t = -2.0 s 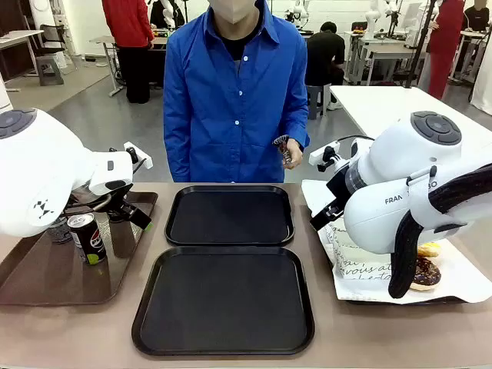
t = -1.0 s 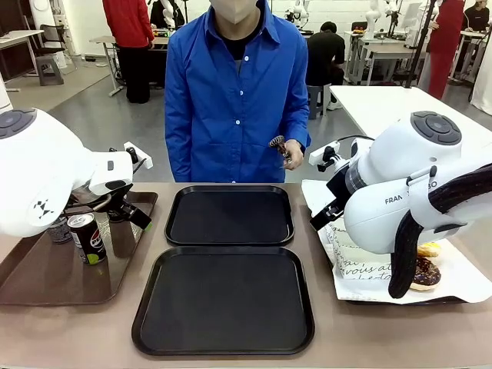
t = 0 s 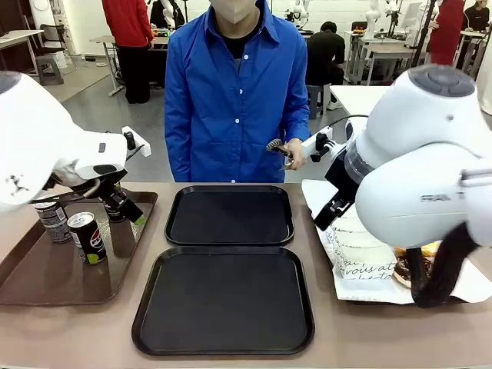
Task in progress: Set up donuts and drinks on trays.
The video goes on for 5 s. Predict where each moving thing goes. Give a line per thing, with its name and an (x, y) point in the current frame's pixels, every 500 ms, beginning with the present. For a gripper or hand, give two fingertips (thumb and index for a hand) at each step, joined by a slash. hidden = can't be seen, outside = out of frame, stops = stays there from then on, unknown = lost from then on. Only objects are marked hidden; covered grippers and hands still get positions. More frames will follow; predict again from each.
chocolate donut with white sprinkles: hidden (392, 213) (392, 213) (392, 213) (392, 213) (392, 213) (392, 213) (392, 213) (388, 212) (387, 190) (384, 173)
metal tongs: (281, 152) (278, 154) (278, 156) (278, 158) (284, 159) (288, 161) (356, 158) (421, 168) (424, 181) (407, 170) (382, 166)
hand on the left: outside outside outside outside outside outside outside outside (191, 184)/(187, 192) (210, 154)/(207, 161) (301, 181)/(306, 189)
hand on the right: (283, 152)/(285, 168) (280, 152)/(285, 168) (280, 153)/(284, 169) (280, 155)/(285, 171) (287, 155)/(294, 171) (291, 156)/(296, 172) (354, 149)/(368, 158) (423, 151)/(437, 165) (427, 172)/(438, 184) (417, 157)/(430, 165) (376, 162)/(390, 167)
robot's left gripper: (139, 221)/(116, 200) (120, 216)/(97, 192) (130, 204)/(110, 194) (66, 140)/(74, 166) (17, 149)/(26, 184) outside outside outside outside (15, 160)/(3, 184) (73, 179)/(41, 190)
robot's right gripper: (347, 203)/(321, 226) (379, 205)/(351, 236) (376, 207)/(346, 220) (431, 207)/(421, 181) outside outside stops

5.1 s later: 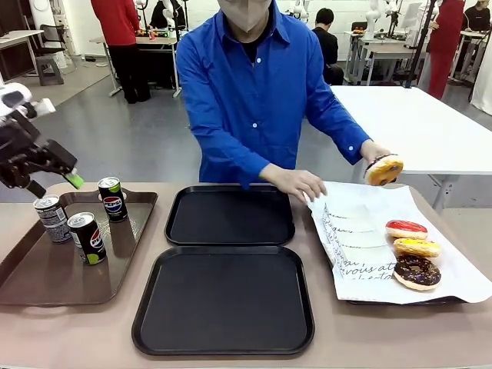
chocolate donut with white sprinkles: (384, 170) (349, 153) (282, 146) (225, 160) (240, 179) (261, 205) (265, 217) stops
white paper box with lettering: (348, 216) (305, 198) (244, 181) (221, 179) (238, 190) (259, 214) (264, 224) stops
metal tongs: (377, 165) (349, 156) (304, 152) (264, 156) (283, 150) (309, 139) (304, 137) (290, 135) (278, 136) (307, 147) (380, 171)
hand on the left: (320, 187)/(326, 194) (286, 183)/(289, 195) (231, 164)/(228, 179) (208, 161)/(206, 173) (222, 173)/(223, 185) (242, 200)/(244, 211) (224, 197)/(223, 207) (191, 176)/(187, 181) outside outside outside
hand on the right: (368, 163)/(382, 168) (349, 152)/(359, 163) (312, 149)/(317, 162) (276, 156)/(280, 163) (289, 153)/(290, 161) (307, 145)/(303, 159) (301, 143)/(298, 158) (286, 143)/(284, 157) (275, 144)/(275, 158) (305, 149)/(313, 163) (378, 163)/(398, 176)
robot's left gripper: (79, 187)/(45, 196) (90, 204)/(52, 205) (89, 204)/(51, 205) (91, 208)/(52, 208) (94, 219)/(52, 218) (96, 219)/(56, 220) (101, 221)/(62, 222) (104, 226)/(66, 228) (108, 231)/(70, 232) (107, 235)/(68, 236) (100, 237)/(75, 237)

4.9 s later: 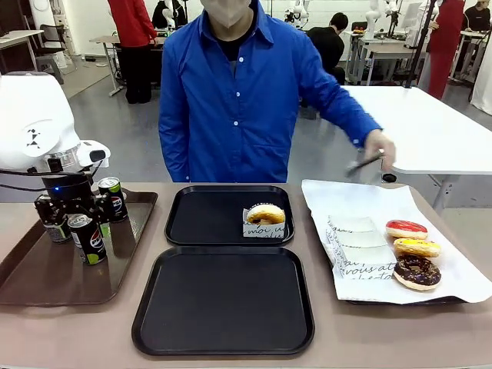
black Pepsi can: (87, 238) (87, 238) (88, 221) (74, 189) (98, 188) (122, 186) (141, 191) (122, 203) (57, 212) (70, 210) (106, 208)
red glazed donut: (406, 230) (406, 230) (401, 230) (403, 213) (390, 188) (378, 164) (352, 146) (293, 144) (215, 151) (214, 161) (256, 248)
white paper box with lettering: (354, 231) (354, 231) (354, 231) (354, 231) (351, 228) (349, 225) (315, 206) (250, 176) (211, 167) (218, 174) (261, 264)
metal tongs: (368, 163) (429, 201) (420, 201) (414, 188) (392, 175) (370, 162) (345, 153) (306, 150) (254, 149) (273, 129) (320, 134)
hand on the left: outside outside outside (198, 178)/(193, 182) (249, 189)/(246, 198) (300, 201)/(299, 214) (301, 191)/(299, 206) (239, 162)/(235, 175) (197, 154)/(195, 164) (198, 159)/(198, 169) (237, 242)/(239, 261)
hand on the right: (367, 158)/(385, 171) (425, 184)/(447, 198) (417, 191)/(435, 200) (408, 179)/(424, 184) (383, 171)/(397, 175) (358, 162)/(369, 167) (337, 155)/(342, 163) (309, 153)/(310, 161) (262, 152)/(267, 157) (284, 135)/(281, 149) (311, 138)/(309, 151)
robot's left gripper: (101, 236)/(73, 237) (93, 238)/(83, 238) (100, 217)/(76, 217) (88, 187)/(61, 186) (90, 191)/(64, 190) (126, 183)/(102, 181) (164, 194)/(142, 191) (121, 198)/(99, 194) (68, 211)/(44, 206) (81, 210)/(58, 205) (117, 208)/(95, 203)

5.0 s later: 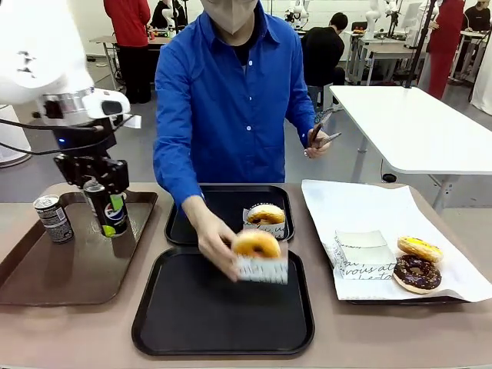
black Pepsi can: (106, 208) (78, 199) (69, 199) (104, 200) (156, 189) (176, 193) (178, 206) stops
red glazed donut: (256, 248) (268, 307) stops
yellow glazed donut: (419, 249) (419, 249) (419, 249) (419, 249) (419, 249) (419, 249) (419, 249) (419, 249) (412, 240) (396, 216) (379, 192)
white paper box with lettering: (261, 264) (271, 314) stops
metal tongs: (320, 134) (322, 135) (308, 134) (290, 132) (285, 133) (300, 141) (360, 162) (429, 190) (443, 198) (421, 183) (399, 168)
hand on the left: (237, 242)/(239, 261) (249, 295)/(246, 317) (212, 213)/(209, 223) (175, 183)/(171, 190) outside outside outside outside outside outside (189, 185)/(183, 193)
hand on the right: (311, 138)/(309, 151) (314, 138)/(311, 150) (301, 139)/(296, 152) (282, 140)/(278, 153) (277, 139)/(274, 153) (292, 145)/(291, 158) (360, 156)/(370, 166) (426, 177)/(446, 186) (434, 187)/(451, 199) (415, 173)/(430, 182) (396, 160)/(410, 166)
robot's left gripper: (117, 208)/(95, 203) (92, 199)/(69, 195) (72, 200)/(48, 196) (118, 201)/(96, 197) (168, 188)/(148, 184) (188, 192)/(169, 190) (189, 206)/(169, 203) (194, 204)/(165, 198) (182, 199)/(150, 190) (160, 209)/(126, 198) (163, 205)/(129, 194)

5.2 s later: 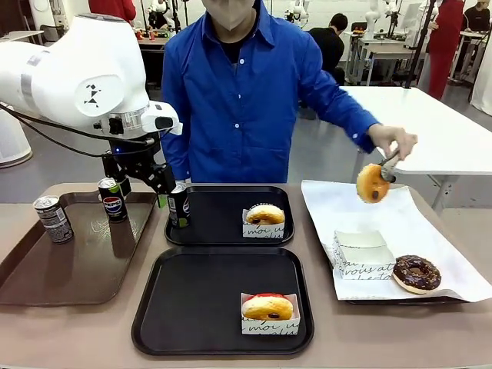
yellow glazed donut: (373, 183) (367, 174) (361, 165) (355, 156) (320, 145) (285, 133) (242, 139) (222, 151) (232, 158) (250, 204) (265, 264)
white paper box with lettering: (361, 246) (361, 246) (361, 246) (361, 246) (304, 216) (247, 186) (223, 175) (223, 172) (235, 172) (253, 214) (267, 270)
metal tongs: (391, 162) (377, 160) (364, 157) (351, 155) (327, 150) (304, 146) (277, 148) (265, 152) (286, 143) (308, 136) (316, 136)
hand on the left: (189, 185)/(183, 193) (238, 199)/(236, 207) (287, 213)/(288, 221) (335, 227)/(341, 234) (284, 199)/(285, 209) (233, 170)/(230, 183) (209, 158)/(207, 171) (207, 154)/(207, 166) (215, 155)/(216, 166) (232, 197)/(232, 213) (243, 233)/(243, 252)
hand on the right: (388, 155)/(401, 159) (373, 154)/(386, 159) (358, 152)/(370, 160) (343, 151)/(354, 160) (325, 149)/(333, 159) (308, 146)/(311, 157) (284, 149)/(287, 157) (274, 155)/(278, 160) (290, 150)/(291, 160) (305, 145)/(304, 158) (311, 143)/(309, 157)
robot's left gripper: (162, 204)/(129, 193) (104, 162)/(65, 160) (56, 160)/(15, 162) (66, 183)/(29, 186) (66, 182)/(29, 186) (66, 186)/(29, 189) (63, 199)/(26, 201) (63, 204)/(27, 206) (68, 208)/(33, 209) (68, 213)/(33, 213) (69, 214)/(33, 214)

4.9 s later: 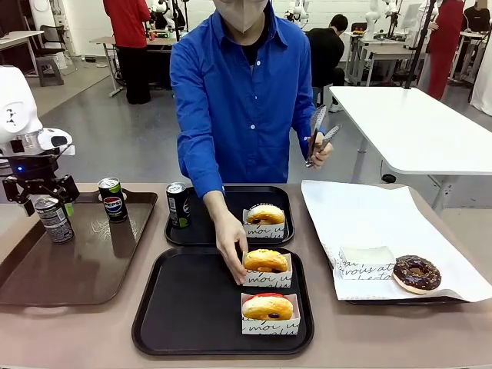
black Pepsi can: (54, 219) (54, 219) (52, 218) (53, 208) (44, 204) (46, 207) (87, 221) (135, 243) (184, 265) stops
chocolate donut with colored sprinkles: (417, 274) (417, 274) (417, 274) (417, 274) (417, 274) (417, 274) (417, 274) (415, 273) (413, 272) (389, 231) (365, 190)
white paper box with lettering: (367, 263) (367, 263) (367, 263) (367, 263) (367, 263) (367, 263) (367, 263) (365, 263) (364, 262) (363, 258) (362, 254)
metal tongs: (320, 136) (303, 135) (288, 133) (276, 129) (295, 143) (371, 189) (409, 233) (409, 237) (408, 241) (382, 210) (357, 178)
hand on the left: (247, 251)/(246, 273) (230, 162)/(230, 168) (184, 184)/(180, 191) outside outside outside outside outside outside outside outside
hand on the right: (314, 143)/(312, 158) (298, 144)/(298, 157) (283, 142)/(282, 156) (271, 138)/(270, 154) (284, 142)/(281, 156) (351, 175)/(366, 188) (391, 214)/(403, 218) (391, 221)/(404, 222) (391, 229)/(404, 226) (368, 201)/(381, 199) (345, 172)/(357, 172)
robot's left gripper: (69, 214)/(33, 214) (66, 216)/(35, 216) (58, 218)/(42, 218) (57, 208)/(49, 208) (58, 201)/(34, 198) (58, 204)/(34, 202) (101, 223)/(80, 215) (177, 268)/(162, 252) (191, 270)/(176, 256) (197, 267)/(177, 249) (200, 260)/(176, 238)

